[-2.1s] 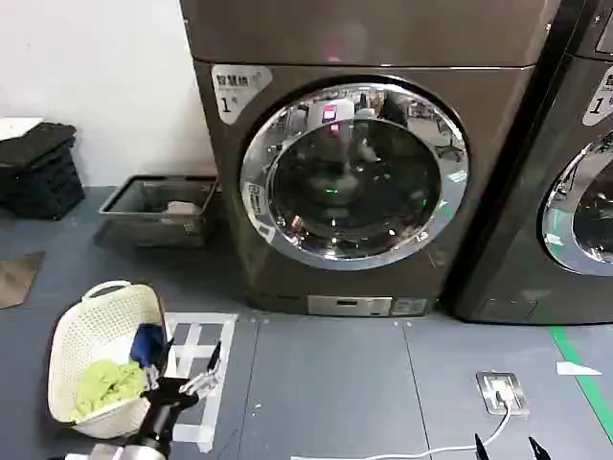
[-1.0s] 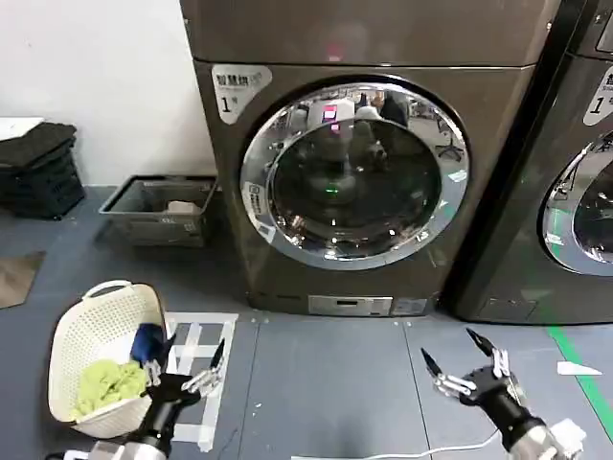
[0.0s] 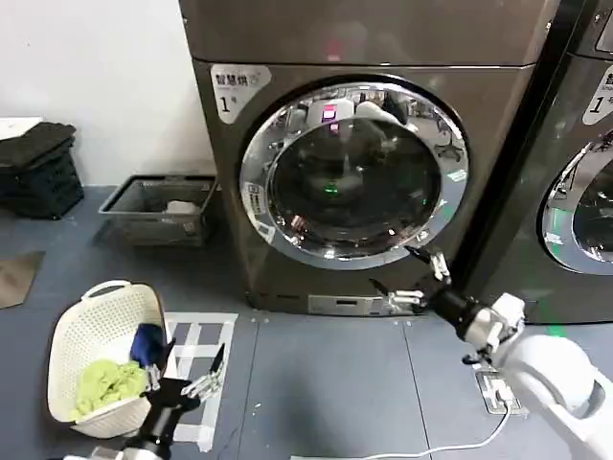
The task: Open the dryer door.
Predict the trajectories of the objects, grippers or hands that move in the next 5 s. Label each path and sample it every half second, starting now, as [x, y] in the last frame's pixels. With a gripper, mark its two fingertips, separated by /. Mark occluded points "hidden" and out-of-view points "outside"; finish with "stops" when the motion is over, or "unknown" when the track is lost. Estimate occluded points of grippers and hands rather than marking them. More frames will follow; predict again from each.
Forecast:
right gripper: [369, 278]/[404, 246] [335, 258]/[371, 225] [306, 245]/[340, 211] [293, 228]/[325, 197] [281, 217]/[312, 187] [271, 214]/[302, 185] [261, 213]/[291, 184] [252, 215]/[282, 186] [242, 216]/[272, 188] [234, 217]/[264, 189] [229, 221]/[258, 192]

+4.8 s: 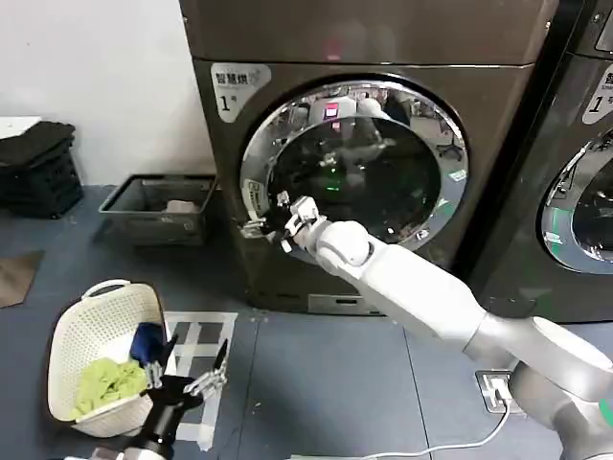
round glass dryer door with chrome rim: [353, 174] [349, 175] [345, 182] [346, 192] [348, 203] [353, 215] [365, 231] [383, 243] [396, 250] [412, 258] [456, 276]
left gripper: [178, 333]/[227, 338] [178, 332]/[227, 336] [176, 327]/[226, 332] [170, 309]/[218, 315] [161, 281]/[207, 288] [159, 256]/[203, 267] [194, 245]/[233, 267] [235, 243]/[271, 279] [288, 244]/[315, 286] [340, 251]/[360, 300] [381, 258]/[408, 311]
right gripper: [231, 218]/[260, 190] [225, 226]/[256, 195] [224, 247]/[254, 209] [232, 275]/[259, 229] [246, 306]/[269, 252] [264, 338]/[281, 277] [295, 374]/[302, 298] [331, 403]/[332, 298] [363, 385]/[373, 298] [411, 365]/[419, 296] [519, 367]/[548, 315]

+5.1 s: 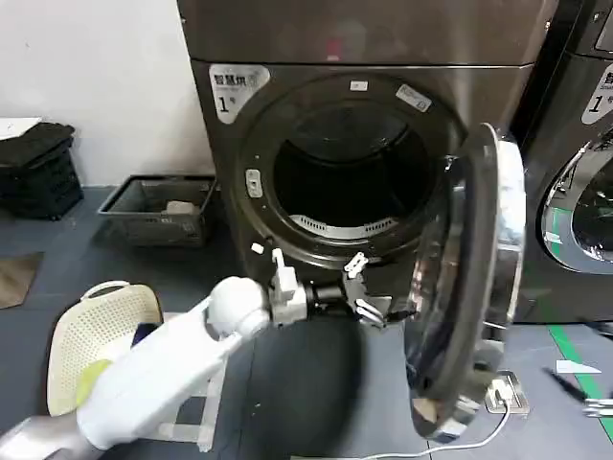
round glass dryer door with chrome rim: [466, 280] [504, 287] [522, 288] [528, 288] [546, 282] [561, 266] [577, 250] stops
left gripper: [389, 259]/[418, 312] [419, 255]/[436, 307] [433, 243]/[447, 293] [453, 230]/[467, 280] [471, 225]/[485, 275] [494, 226]/[509, 278] [516, 227]/[533, 280] [513, 226]/[533, 278] [523, 248]/[547, 305] [395, 251]/[427, 299] [252, 258]/[289, 276]

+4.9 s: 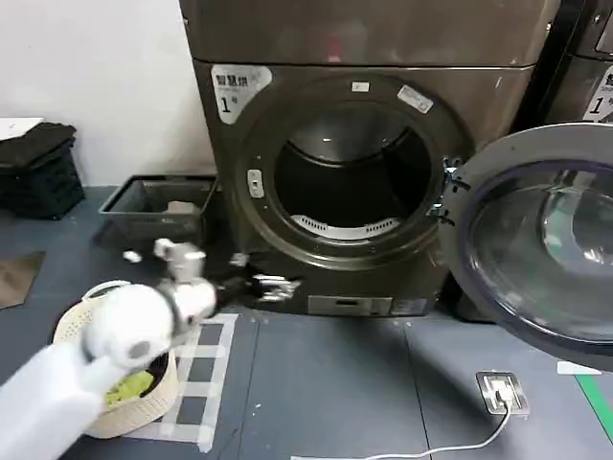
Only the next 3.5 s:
left gripper: [270, 254]/[308, 278] [182, 276]/[211, 268] [120, 283]/[142, 259] [82, 323]/[109, 296] [60, 354]/[93, 325] [64, 368]/[102, 338] [67, 374]/[106, 345] [68, 377]/[106, 349]

